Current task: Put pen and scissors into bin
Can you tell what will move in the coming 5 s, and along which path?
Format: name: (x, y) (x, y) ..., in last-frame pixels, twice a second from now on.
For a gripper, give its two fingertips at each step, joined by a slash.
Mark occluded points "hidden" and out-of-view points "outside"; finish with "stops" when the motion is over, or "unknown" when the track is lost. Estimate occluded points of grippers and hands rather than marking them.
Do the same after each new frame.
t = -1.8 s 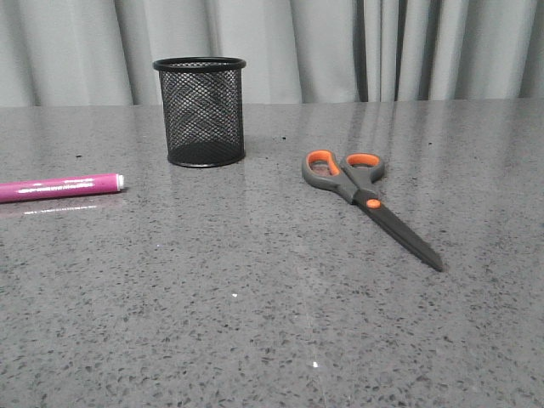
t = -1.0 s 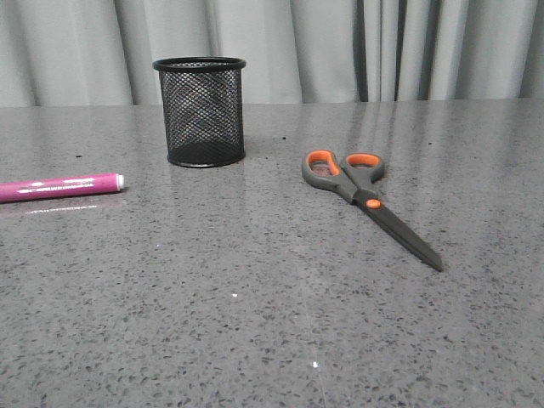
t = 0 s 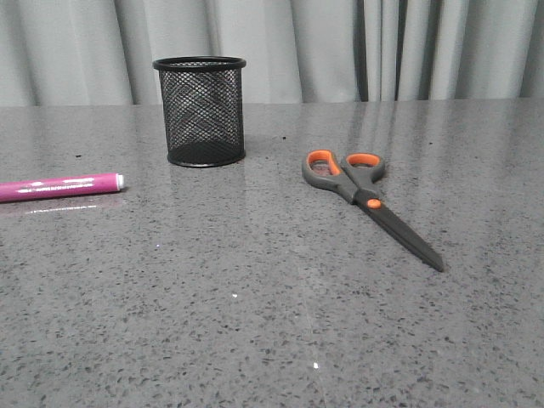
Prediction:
pink pen: (54, 188) (54, 188) (54, 188) (54, 188) (54, 188) (57, 170) (70, 79) (108, 17) (171, 17) (211, 55) (209, 92)
robot's left gripper: outside outside outside outside (98, 173)/(97, 190) (112, 200)/(110, 219) (110, 179)/(109, 183) outside (258, 10)/(263, 8) (260, 37)/(266, 35) outside

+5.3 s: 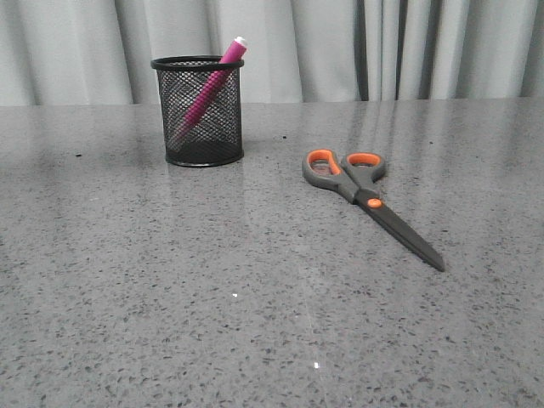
grey and orange scissors: (367, 197) (367, 197) (367, 197) (367, 197) (367, 197) (363, 196) (357, 193) (355, 25) (286, 2) (198, 3) (191, 18)
robot's right gripper: outside outside (511, 145)/outside (357, 171)/(397, 168) (344, 203)/(382, 195) (327, 208)/(363, 193) (334, 204)/(351, 196) (321, 3)/(344, 3) outside outside outside

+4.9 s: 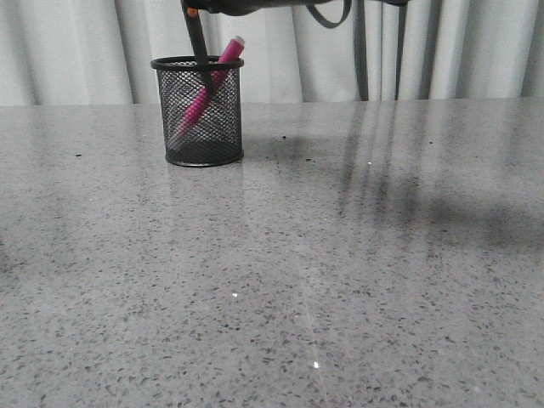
grey and orange scissors: (191, 10) (188, 48) (189, 56) (187, 65) (185, 75) stops
robot's right gripper: outside (164, 26)/(184, 25) (165, 39)/(185, 38) (158, 35)/(187, 33) outside outside outside outside stops

